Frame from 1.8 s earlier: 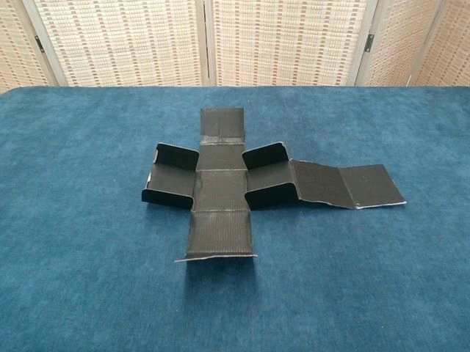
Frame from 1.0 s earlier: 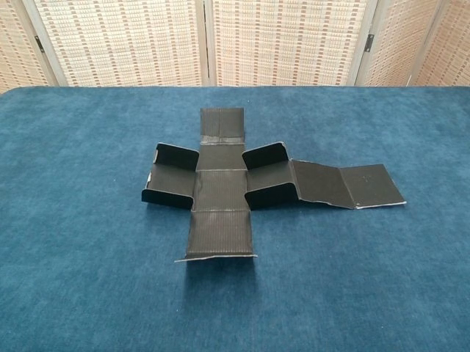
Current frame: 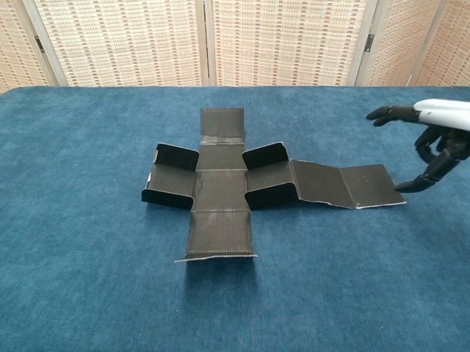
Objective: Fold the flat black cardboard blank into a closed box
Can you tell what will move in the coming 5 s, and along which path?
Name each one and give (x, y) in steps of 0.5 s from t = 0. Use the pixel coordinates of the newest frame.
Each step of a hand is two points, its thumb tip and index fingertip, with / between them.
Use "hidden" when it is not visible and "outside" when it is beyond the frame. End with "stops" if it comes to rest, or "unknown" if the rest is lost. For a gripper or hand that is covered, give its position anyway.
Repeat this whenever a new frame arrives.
black cardboard box: (248, 185) (248, 185) (248, 185) (246, 184) (244, 184) (236, 186) (217, 188) (211, 190) (217, 197) (214, 188) (213, 183)
left robot hand: outside outside outside outside outside (88, 187)/(118, 120) (112, 194)/(140, 130) (134, 198)/(162, 126) (159, 203)/(186, 131) (165, 217)/(189, 147) (174, 223)/(191, 162)
right robot hand: (395, 189)/(367, 117) (342, 202)/(321, 143) (322, 212)/(304, 156) (315, 206)/(299, 160) (309, 198)/(293, 152) (300, 196)/(283, 147) (279, 195)/(263, 146) (274, 191)/(253, 142) (264, 176)/(222, 129) (256, 167)/(199, 130) (247, 163)/(196, 136)

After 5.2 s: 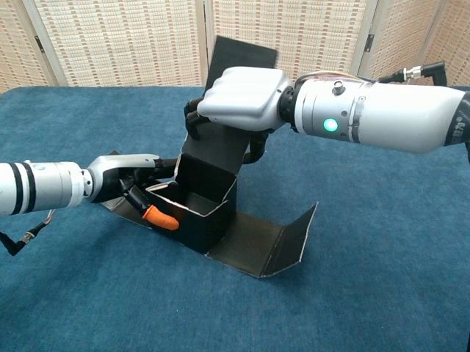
black cardboard box: (213, 181) (211, 178) (176, 147) (151, 91) (148, 73) (147, 76) (151, 94) (157, 123) (170, 158) (184, 169) (189, 173)
left robot hand: (178, 226)/(192, 167) (179, 219)/(187, 164) (147, 172)/(151, 128) (129, 100)/(137, 84) (126, 69)/(129, 65) (122, 79)/(126, 70) (129, 110)/(134, 85) (142, 147)/(146, 105) (158, 194)/(164, 142) (162, 219)/(179, 158) (167, 220)/(184, 158)
right robot hand: (243, 161)/(195, 138) (242, 147)/(181, 99) (289, 106)/(242, 26) (363, 70)/(358, 0) (278, 56)/(249, 0) (218, 35)/(178, 0) (197, 66)/(142, 0) (193, 117)/(128, 1) (196, 165)/(142, 98) (213, 206)/(165, 152) (222, 208)/(173, 159)

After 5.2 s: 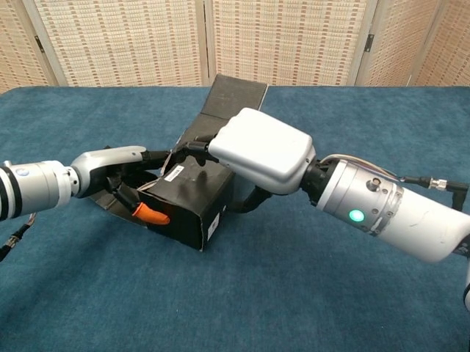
black cardboard box: (191, 175) (194, 175) (195, 175) (196, 175) (199, 176) (200, 177) (201, 177) (198, 178) (197, 174) (194, 172) (191, 173)
left robot hand: (169, 221)/(186, 158) (172, 218)/(188, 155) (176, 221)/(191, 156) (176, 222)/(191, 157) (181, 222)/(194, 159) (183, 222)/(196, 160) (184, 225)/(197, 162) (183, 223)/(193, 161) (179, 215)/(191, 150) (165, 193)/(176, 123) (142, 165)/(152, 92)
right robot hand: (226, 208)/(176, 161) (226, 210)/(172, 177) (222, 207)/(170, 169) (226, 211)/(175, 183) (231, 211)/(193, 186) (233, 218)/(203, 197) (230, 221)/(199, 198) (230, 218)/(199, 194) (255, 209)/(201, 159) (291, 213)/(236, 137) (288, 231)/(269, 150)

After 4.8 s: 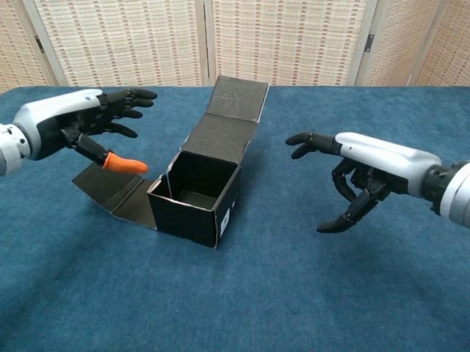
black cardboard box: (191, 173) (191, 174) (181, 166) (180, 167) (181, 157) (191, 107) (184, 70) (204, 93) (209, 126) (203, 144) (200, 165)
left robot hand: (147, 169)/(156, 95) (136, 160)/(145, 86) (133, 165)/(143, 92) (134, 170)/(146, 97) (127, 167)/(139, 104) (112, 148)/(120, 125) (142, 242)/(170, 208) (138, 182)/(162, 135) (138, 148)/(162, 100) (155, 159)/(181, 120) (161, 187)/(187, 163)
right robot hand: (318, 229)/(286, 142) (244, 234)/(242, 163) (227, 215)/(233, 150) (222, 220)/(230, 157) (203, 203)/(220, 148) (197, 143)/(222, 100) (199, 97)/(225, 66) (231, 128)/(253, 92) (227, 166)/(244, 119) (218, 188)/(232, 136) (217, 208)/(226, 154)

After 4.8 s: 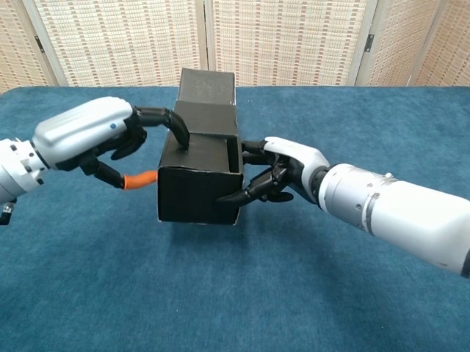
black cardboard box: (201, 158) (198, 176) (200, 183) (201, 184) (202, 176) (195, 166) (180, 173) (181, 177) (181, 178) (186, 177) (178, 158)
left robot hand: (160, 175)/(186, 147) (162, 207)/(189, 187) (165, 230)/(189, 204) (165, 231)/(184, 211) (164, 222)/(188, 199) (155, 192)/(191, 153) (131, 172)/(158, 108) (113, 191)/(136, 125) (133, 217)/(151, 152) (155, 227)/(166, 168) (154, 210)/(159, 156)
right robot hand: (217, 200)/(228, 147) (217, 220)/(222, 164) (220, 238)/(223, 175) (220, 238)/(225, 176) (218, 230)/(226, 171) (207, 217)/(219, 163) (195, 227)/(205, 163) (213, 237)/(222, 161) (244, 172)/(252, 91) (266, 144)/(275, 66) (272, 157)/(284, 95)

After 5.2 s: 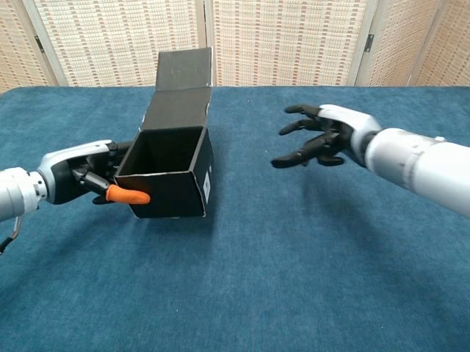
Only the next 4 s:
black cardboard box: (170, 145) (173, 142) (153, 194) (150, 205) (154, 209) (160, 210) (160, 204) (163, 204) (168, 205)
left robot hand: (149, 199)/(153, 146) (146, 202)/(151, 138) (136, 213)/(147, 158) (129, 226)/(145, 169) (119, 229)/(139, 164) (96, 215)/(122, 146) (91, 207)/(116, 138) (65, 192)/(88, 118) (33, 174)/(51, 95)
right robot hand: (272, 163)/(286, 110) (199, 111)/(206, 73) (132, 125)/(156, 70) (158, 181)/(151, 101) (162, 201)/(144, 118) (171, 215)/(148, 141) (174, 218)/(152, 167) (213, 187)/(196, 146) (272, 147)/(257, 105)

